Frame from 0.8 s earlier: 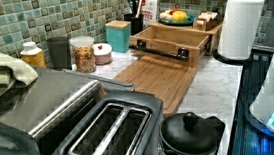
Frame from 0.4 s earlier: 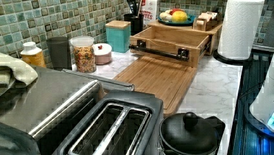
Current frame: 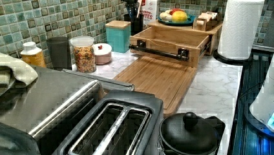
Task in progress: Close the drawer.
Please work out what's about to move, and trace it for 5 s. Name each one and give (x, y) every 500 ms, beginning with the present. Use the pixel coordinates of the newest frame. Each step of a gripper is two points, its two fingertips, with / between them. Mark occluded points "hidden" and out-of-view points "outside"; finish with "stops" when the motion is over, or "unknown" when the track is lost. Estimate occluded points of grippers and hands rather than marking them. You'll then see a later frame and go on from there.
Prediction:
wooden drawer with black handle: (169, 45) (169, 45) (169, 45) (169, 45) (169, 45) (170, 45) (174, 42) (178, 40) (181, 38) stops
black robot gripper: (132, 21)/(134, 21) (131, 32)/(134, 32) (134, 48)/(137, 48) (139, 60)/(142, 59) (146, 60)/(149, 59) (151, 58)/(154, 57) (156, 54)/(159, 53) (163, 49)/(166, 49) (167, 46)/(170, 45) (168, 44)/(171, 44) (169, 44)/(172, 43)

